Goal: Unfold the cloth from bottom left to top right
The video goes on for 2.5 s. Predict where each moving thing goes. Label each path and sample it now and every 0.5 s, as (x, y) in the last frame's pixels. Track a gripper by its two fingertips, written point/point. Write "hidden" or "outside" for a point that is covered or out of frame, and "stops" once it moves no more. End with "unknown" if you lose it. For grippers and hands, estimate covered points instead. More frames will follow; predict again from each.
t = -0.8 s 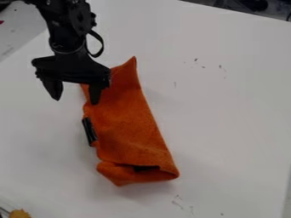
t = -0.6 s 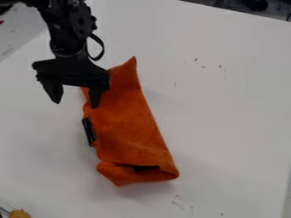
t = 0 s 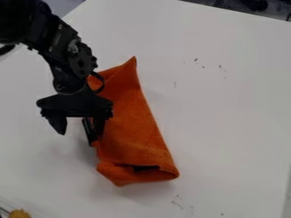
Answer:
orange cloth: (126, 126) (124, 127) (123, 126) (126, 126) (139, 125) (148, 125)
black robot gripper: (63, 135)/(99, 137) (73, 135)/(91, 137) (81, 125)/(89, 127) (112, 95)/(118, 97) (158, 85)/(163, 86) (188, 93)/(195, 94)

